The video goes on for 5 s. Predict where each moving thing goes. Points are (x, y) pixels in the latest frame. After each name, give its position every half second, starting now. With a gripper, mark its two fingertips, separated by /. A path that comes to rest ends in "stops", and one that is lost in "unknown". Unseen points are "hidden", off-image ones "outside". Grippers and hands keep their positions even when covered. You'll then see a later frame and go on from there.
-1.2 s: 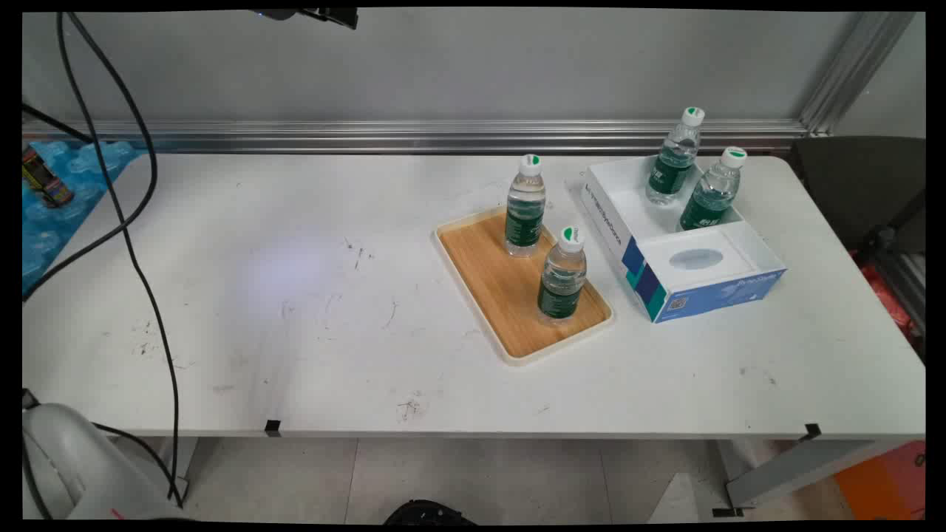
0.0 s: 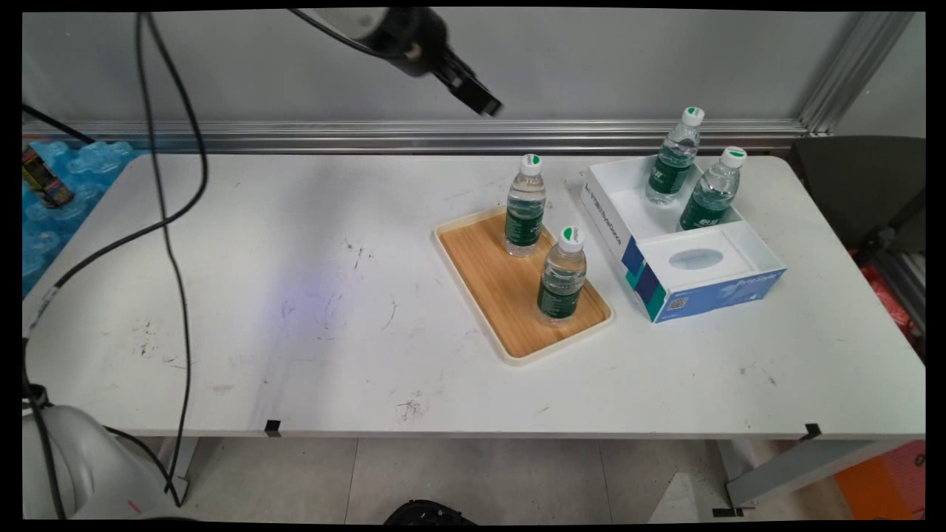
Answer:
clear water bottle with green label: (711, 198) (711, 198) (711, 198) (711, 198) (711, 198) (711, 198) (711, 198) (714, 198) (715, 198) (717, 176) (702, 138)
black robot gripper: (494, 115)/(498, 103) (578, 168)/(582, 157) (638, 197)/(641, 183) (665, 209)/(665, 192) (687, 219)/(685, 199) (710, 228)/(704, 206) (717, 227)/(709, 204) (717, 222)/(709, 207) (717, 222)/(710, 207) (721, 199)/(715, 185) (708, 163)/(704, 150)

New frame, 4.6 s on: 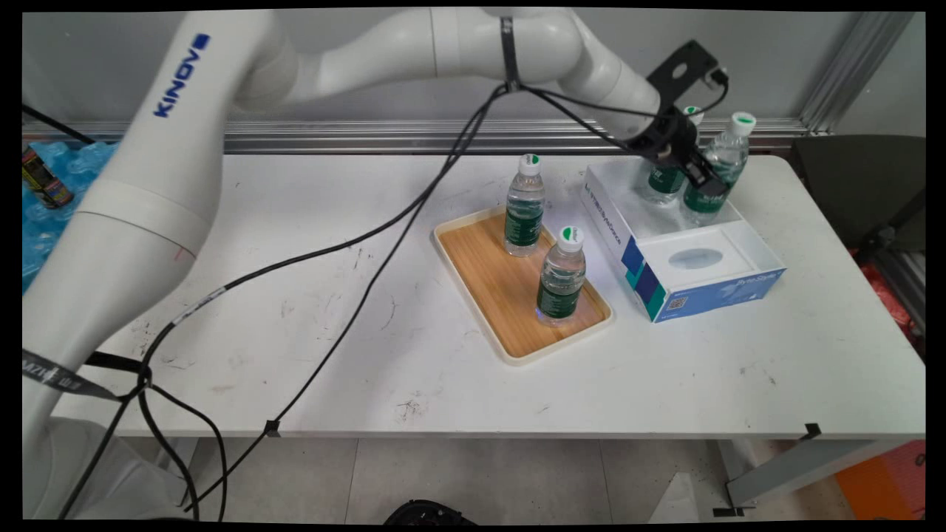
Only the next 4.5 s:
clear water bottle with green label: (717, 171) (698, 130) (652, 112) (559, 128) (505, 152) (462, 179) (465, 195) (474, 201) (479, 205) (476, 210)
black robot gripper: (721, 194)/(715, 180) (704, 155)/(701, 142) (655, 140)/(655, 127) (563, 157)/(563, 142) (508, 181)/(510, 165) (464, 205)/(467, 188) (467, 221)/(469, 202) (477, 225)/(478, 206) (483, 229)/(483, 207) (483, 238)/(481, 208)

